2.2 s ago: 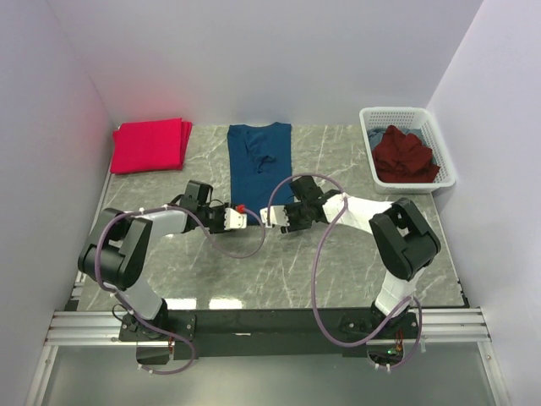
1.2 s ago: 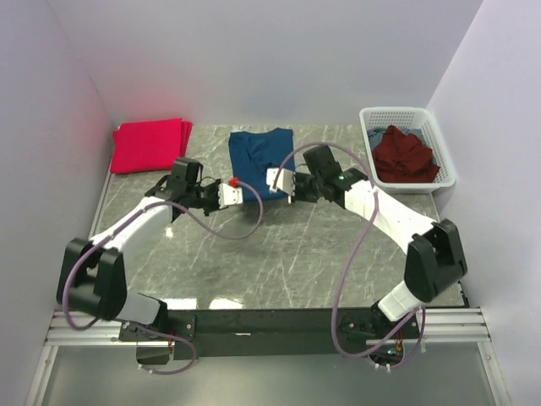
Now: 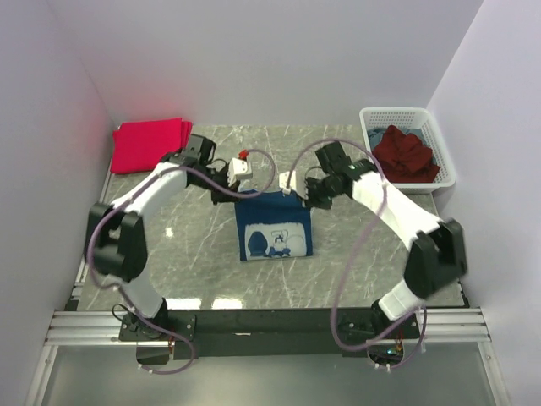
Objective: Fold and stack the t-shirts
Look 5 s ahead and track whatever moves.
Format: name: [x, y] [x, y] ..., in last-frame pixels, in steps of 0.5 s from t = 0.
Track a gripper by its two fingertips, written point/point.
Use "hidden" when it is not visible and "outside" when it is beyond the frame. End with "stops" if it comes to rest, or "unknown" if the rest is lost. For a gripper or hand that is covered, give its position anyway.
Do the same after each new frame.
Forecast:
blue t-shirt with white cartoon print: [274, 225] [272, 224] [270, 251] [269, 258] [269, 258] [269, 258] [269, 258] [269, 256] [268, 252] stops
robot's left gripper: [241, 202]/[241, 202] [241, 202]/[241, 202] [236, 239]/[236, 240] [246, 219]/[249, 235] [265, 226]/[265, 239] [268, 238]/[268, 238] [269, 236]/[269, 236] [267, 232]/[267, 232] [267, 213]/[267, 213] [265, 206]/[265, 216] [246, 204]/[250, 215]
robot's right gripper: [308, 206]/[308, 206] [300, 203]/[300, 203] [295, 241]/[296, 240] [290, 223]/[292, 217] [276, 204]/[277, 203] [273, 199]/[274, 200] [262, 216]/[262, 216] [260, 230]/[261, 230] [261, 231]/[261, 231] [261, 223]/[265, 224] [271, 187]/[280, 184]

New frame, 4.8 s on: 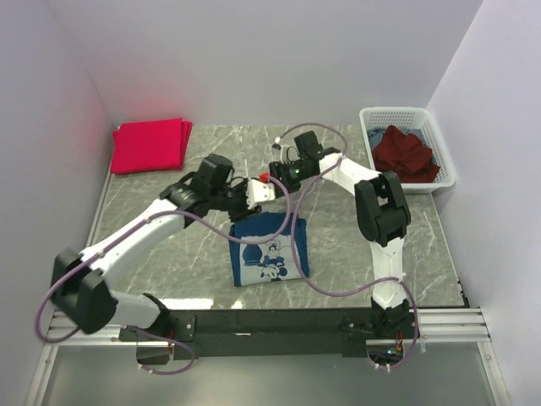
blue t-shirt with white cartoon print: [269, 249] [269, 249] [269, 249] [269, 248] [268, 243] [266, 237] [265, 237] [265, 237] [264, 230] [262, 218] [262, 218]
robot's left gripper: [259, 203]/[260, 215] [237, 223]/[243, 226] [236, 229]/[244, 229] [234, 233]/[243, 232] [235, 229]/[235, 229] [229, 220]/[229, 220] [222, 221]/[228, 221] [224, 241]/[231, 240] [232, 231]/[232, 231] [226, 219]/[230, 219] [253, 243]/[253, 243]
robot's right gripper: [266, 199]/[274, 197] [297, 198]/[304, 198] [292, 219]/[301, 221] [292, 221]/[298, 223] [295, 220]/[295, 220] [299, 209]/[299, 209] [296, 208]/[302, 209] [295, 240]/[301, 241] [295, 236]/[295, 236] [292, 214]/[296, 214] [270, 247]/[270, 247]

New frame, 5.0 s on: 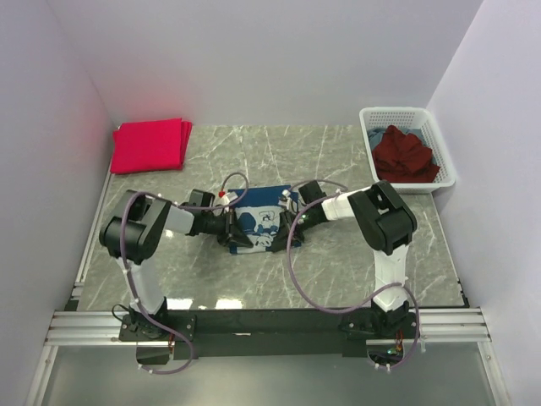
robot's left gripper: [251, 245]/[252, 244] [239, 236]/[240, 236] [246, 202]/[248, 201] [227, 197]/[231, 192] [168, 175]/[183, 167] [155, 200]/[174, 188] [153, 208]/[173, 195] [161, 215]/[178, 200] [196, 224]/[210, 207] [221, 220]/[233, 204] [227, 213]/[235, 203]
robot's right gripper: [272, 249]/[272, 249] [282, 236]/[282, 236] [271, 196]/[271, 196] [282, 185]/[284, 189] [246, 191]/[254, 186] [226, 247]/[235, 235] [225, 244]/[232, 236] [231, 237]/[231, 237] [235, 233]/[235, 233] [230, 230]/[230, 230] [223, 223]/[223, 223]

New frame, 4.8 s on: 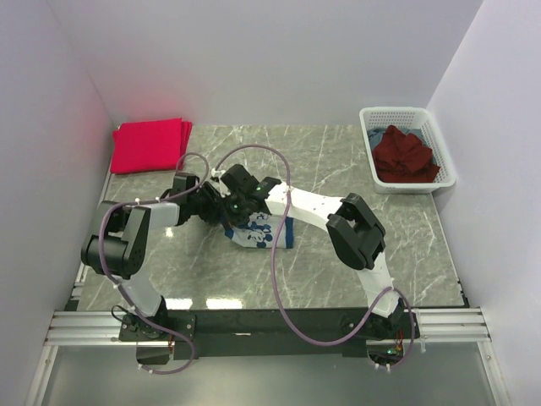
blue t-shirt with white cartoon print: [258, 217] [252, 217] [239, 208] [213, 166] [186, 138] [184, 136] [181, 132] [173, 131] [165, 133] [162, 138] [160, 140]
robot's left gripper: [227, 215]/[234, 206] [229, 211]/[234, 204] [222, 194]/[222, 194] [205, 147]/[205, 147] [185, 113]/[186, 113] [182, 110]/[182, 110] [181, 105]/[181, 105] [171, 104]/[171, 104] [157, 106]/[157, 106] [151, 111]/[151, 111] [145, 116]/[145, 116]
robot's right gripper: [226, 226]/[226, 226] [219, 222]/[219, 222] [222, 215]/[240, 209] [271, 193]/[291, 187] [278, 203]/[298, 197] [278, 203]/[299, 197] [278, 203]/[299, 197] [277, 205]/[298, 199] [276, 207]/[297, 202] stops

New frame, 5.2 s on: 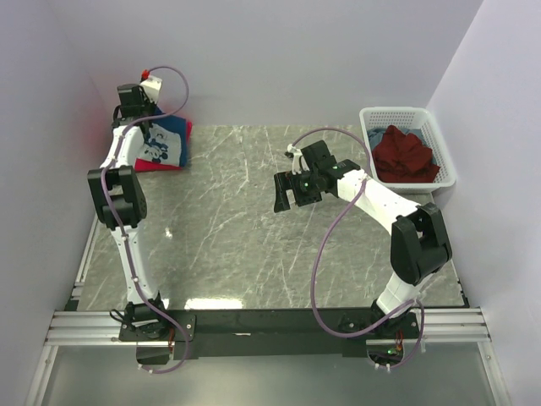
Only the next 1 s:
robot's left gripper: [144, 115]/[144, 115] [119, 111]/[141, 118] [115, 98]/[146, 104]
robot's right gripper: [276, 210]/[297, 205] [277, 210]/[298, 205] [316, 180]/[339, 178]

